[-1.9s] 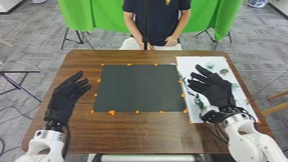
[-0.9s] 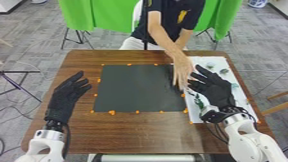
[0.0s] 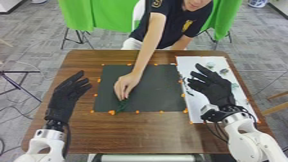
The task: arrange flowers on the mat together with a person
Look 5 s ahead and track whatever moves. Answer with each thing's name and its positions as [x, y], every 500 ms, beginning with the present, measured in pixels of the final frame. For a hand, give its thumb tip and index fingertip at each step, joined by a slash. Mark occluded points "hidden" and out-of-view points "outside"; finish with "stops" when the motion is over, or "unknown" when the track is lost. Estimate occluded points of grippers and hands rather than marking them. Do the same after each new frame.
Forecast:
leafy green sprig: [122, 105] [115, 100] stops
thin branching yellow-green sprig: [237, 107] [237, 107] [237, 107] [237, 107] [237, 107] [237, 107] [237, 107] [236, 107] [226, 96] [192, 80] [145, 88]
right black-gloved robot hand: [188, 84]/[196, 65] [188, 84]/[196, 65] [188, 84]/[196, 65] [194, 85]/[202, 67] [221, 90]/[225, 79] [247, 95]/[248, 91] [239, 108]/[247, 103] [239, 112]/[244, 109] [230, 100]/[235, 97] [197, 85]/[201, 82] [151, 90]/[154, 86]
human hand on the left: [126, 97]/[122, 99] [118, 95]/[113, 95] [138, 78]/[131, 79] [172, 46]/[176, 49] [163, 47]/[165, 50] [154, 48]/[153, 51] outside outside outside outside outside

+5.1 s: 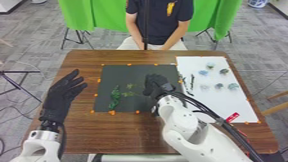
thin branching yellow-green sprig: [137, 90] [135, 101] [128, 102] stops
right black-gloved robot hand: [144, 93]/[146, 88] [143, 102]/[142, 95] [137, 104]/[136, 97] [132, 104]/[134, 96] [135, 104]/[138, 96] [137, 105]/[143, 97] [135, 108]/[144, 99] [129, 108]/[139, 100] [134, 106]/[143, 97] [160, 94]/[169, 81] [187, 82]/[195, 66]

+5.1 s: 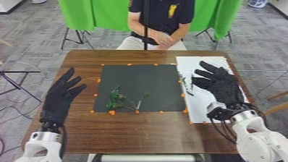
dark forked sprig: [187, 84] [178, 89] [169, 93] [162, 97] stops
white flower: hidden hidden hidden hidden hidden hidden [203, 87] [199, 87] [195, 88] [164, 87] [116, 88]
left black-gloved robot hand: [86, 86]/[73, 68] [86, 87]/[74, 70] [86, 88]/[75, 71] [86, 89]/[76, 72] [87, 88]/[76, 72] [87, 87]/[76, 71] [87, 87]/[76, 70] [87, 86]/[75, 69] [86, 84]/[75, 68] [87, 82]/[75, 66] [90, 75]/[77, 57]
right black-gloved robot hand: [192, 80]/[201, 63] [193, 85]/[201, 67] [193, 90]/[202, 71] [194, 93]/[202, 74] [198, 88]/[204, 73] [202, 84]/[206, 73] [205, 81]/[206, 74] [199, 83]/[201, 77] [193, 86]/[195, 81] [163, 86]/[164, 82] [117, 87]/[116, 82]
human hand on the left: [170, 38]/[172, 43] [170, 54]/[173, 57] [169, 69]/[173, 71] [169, 82]/[174, 82] outside outside outside outside outside outside outside

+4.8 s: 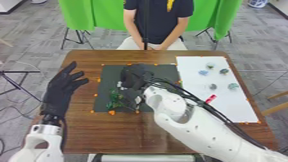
white flower: [121, 86] [109, 91] [106, 99] [107, 102] stops
grey-purple flower: [213, 87] [213, 87] [213, 87] [213, 87] [213, 87] [213, 87] hidden hidden hidden [118, 84] [118, 84]
left black-gloved robot hand: [88, 80]/[75, 63] [92, 67]/[80, 49] [94, 63]/[83, 45] [86, 68]/[74, 50] [79, 73]/[66, 55] [78, 77]/[64, 60] [80, 82]/[66, 65] [81, 84]/[68, 68] stops
right black-gloved robot hand: [122, 85]/[122, 80] [110, 90]/[107, 85] [105, 94]/[101, 87] [106, 82]/[105, 75] [143, 59]/[142, 47] [187, 62]/[187, 44] [196, 89]/[201, 70] [194, 90]/[201, 71] [197, 89]/[204, 70] [199, 89]/[207, 69] [209, 85]/[215, 68]
human hand on the left: outside outside outside outside outside [188, 50]/[191, 54] [200, 70]/[206, 72] [186, 68]/[189, 69] [144, 76]/[142, 76] [152, 80]/[147, 78] [166, 32]/[163, 36]

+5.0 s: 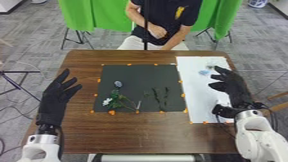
pale teal flower: hidden [233, 86] [233, 86] [233, 87] [232, 88] [187, 83] [142, 78] hidden hidden hidden hidden
left black-gloved robot hand: [81, 86]/[68, 70] [80, 86]/[66, 69] [79, 84]/[66, 68] [80, 83]/[66, 67] [81, 84]/[68, 68] [79, 85]/[65, 68] [77, 85]/[62, 69] [77, 84]/[63, 68] [78, 83]/[64, 66] stops
right black-gloved robot hand: [209, 85]/[215, 68] [241, 76]/[238, 60] [234, 82]/[235, 73] [231, 86]/[232, 80] [230, 88]/[230, 84] [185, 83]/[184, 79] [141, 78]/[138, 74] [128, 83]/[124, 78] [123, 90]/[119, 83] [118, 97]/[114, 89] [126, 81]/[121, 71]

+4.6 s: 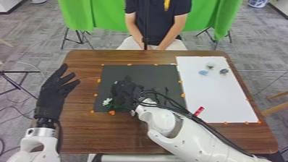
light blue flower: [203, 72] hidden hidden hidden hidden [203, 72] [203, 72] [179, 77] [141, 87] [139, 93] [139, 93]
left black-gloved robot hand: [79, 81]/[66, 64] [78, 83]/[64, 66] [76, 84]/[62, 68] [75, 86]/[60, 70] [74, 87]/[60, 71] [74, 88]/[59, 72] [75, 89]/[59, 73] [75, 89]/[60, 73] stops
right black-gloved robot hand: [117, 99]/[112, 90] [128, 77]/[123, 66] [139, 55]/[134, 42] [150, 33]/[145, 18] [172, 53]/[174, 36] [194, 73]/[203, 55] [199, 75]/[209, 56] [198, 74]/[208, 54] [198, 74]/[208, 55] [197, 75]/[207, 56] [203, 74]/[211, 56]
human hand on the left: outside outside outside outside outside [151, 46]/[150, 50] [179, 51]/[182, 54] [174, 76]/[176, 75] [146, 79]/[141, 79] [156, 62]/[152, 65] [161, 45]/[159, 49]

